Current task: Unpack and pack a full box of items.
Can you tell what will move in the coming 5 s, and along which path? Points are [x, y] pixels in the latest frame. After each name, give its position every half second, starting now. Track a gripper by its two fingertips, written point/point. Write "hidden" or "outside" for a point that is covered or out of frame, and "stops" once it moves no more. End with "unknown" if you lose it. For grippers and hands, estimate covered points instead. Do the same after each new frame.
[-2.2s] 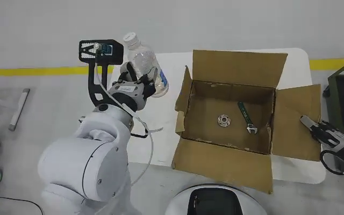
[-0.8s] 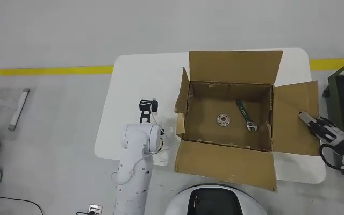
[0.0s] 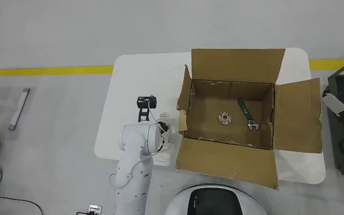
robot's left gripper: [139, 125]/[171, 126] [132, 118]/[166, 116] stops
robot's right gripper: [322, 98]/outside [249, 121]/[264, 105] [254, 113]/[254, 113] [244, 113]/[244, 113] [241, 116]/[241, 116] [219, 120]/[231, 110] [217, 121]/[231, 110] [215, 124]/[232, 111] [220, 121]/[229, 113] [219, 123]/[233, 111] [220, 123]/[231, 114]

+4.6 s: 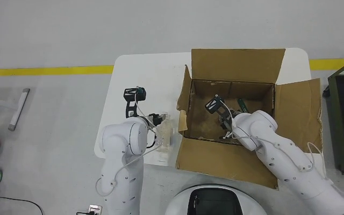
round metal flange: hidden hidden hidden hidden [231, 106] [296, 94] hidden hidden hidden [295, 146] [295, 146]
robot's right gripper: [220, 122]/[231, 113] [220, 123]/[231, 114] [220, 122]/[230, 114] [223, 118]/[226, 116] [231, 107]/[234, 105] [297, 94]/[302, 93] [336, 115]/[342, 115] [305, 146]/[310, 146] [292, 146]/[301, 145] [311, 128]/outside [302, 83]/[305, 82]

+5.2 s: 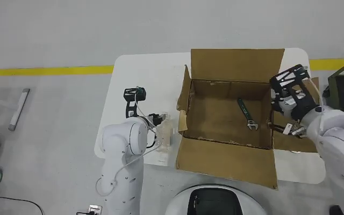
robot's right gripper: [271, 90]/[271, 90] [243, 101]/[243, 101] [244, 102]/[244, 102] [242, 108]/[256, 99] [239, 108]/[253, 100] [240, 109]/[250, 103] [237, 110]/[250, 102] [234, 112]/[246, 105] [231, 110]/[243, 103] [231, 113]/[243, 106] [237, 111]/[237, 110]

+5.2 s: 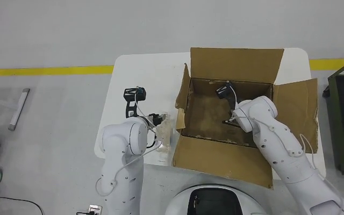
robot's right gripper: [235, 109]/[236, 109] [234, 105]/[235, 105] [235, 109]/[249, 102] [236, 109]/[247, 103] [238, 110]/[239, 109] [231, 113]/[232, 112] [228, 105]/[229, 104] [245, 94]/[247, 93] [245, 95]/[247, 94] [270, 65]/[273, 65] outside

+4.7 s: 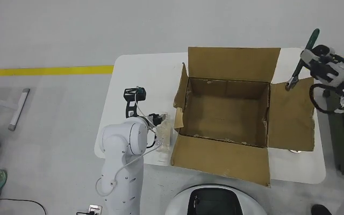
open cardboard box: [232, 113] [232, 113] [232, 113] [232, 113] [232, 113] [232, 113] [232, 113] [230, 112] [227, 101] stops
green-handled adjustable wrench: [303, 60] hidden hidden hidden hidden hidden hidden hidden [304, 128] stops
robot's left gripper: [132, 118]/[166, 116] [132, 118]/[166, 116] [132, 118]/[166, 116] [132, 118]/[166, 116] [132, 118]/[166, 116] [132, 118]/[166, 116] [132, 118]/[166, 116] [132, 118]/[166, 116] [132, 118]/[166, 116] [132, 118]/[166, 116] [137, 124]/[170, 129]
robot's right gripper: [302, 53]/[305, 53] outside outside [324, 115]/[327, 115] [309, 122]/[311, 122] [295, 111]/[329, 114] [311, 86]/[317, 99] [286, 100]/[286, 100] [281, 89]/[281, 89] [279, 84]/[279, 84] [306, 64]/[324, 68]

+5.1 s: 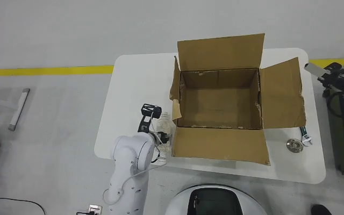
clear plastic bottle: [165, 133] [165, 133] [165, 133] [165, 133] [162, 133] [144, 110] [143, 78] [157, 73] [182, 87] [202, 99] [200, 101]
open cardboard box: [226, 99] [226, 99] [226, 99] [226, 99] [226, 99] [217, 102] [216, 103] [216, 103] [217, 103] [219, 103] [220, 102]
robot's left gripper: [141, 128]/[173, 136] [144, 135]/[174, 142] [148, 135]/[177, 143] [149, 136]/[176, 143] [152, 138]/[168, 141] [137, 119]/[155, 119] [137, 85]/[159, 85] [121, 66]/[145, 65] [179, 87]/[200, 90] [195, 111]/[213, 110] [193, 113]/[210, 112]
robot's right gripper: [306, 66]/[326, 70] [300, 75]/[315, 80] [299, 76]/[316, 82] [291, 80]/[310, 84] [285, 86]/[286, 86] [274, 87]/[275, 87] [272, 89]/[273, 89] [271, 90]/[271, 90] [270, 88]/[270, 88] [275, 87]/[292, 89] [288, 82]/[313, 83]

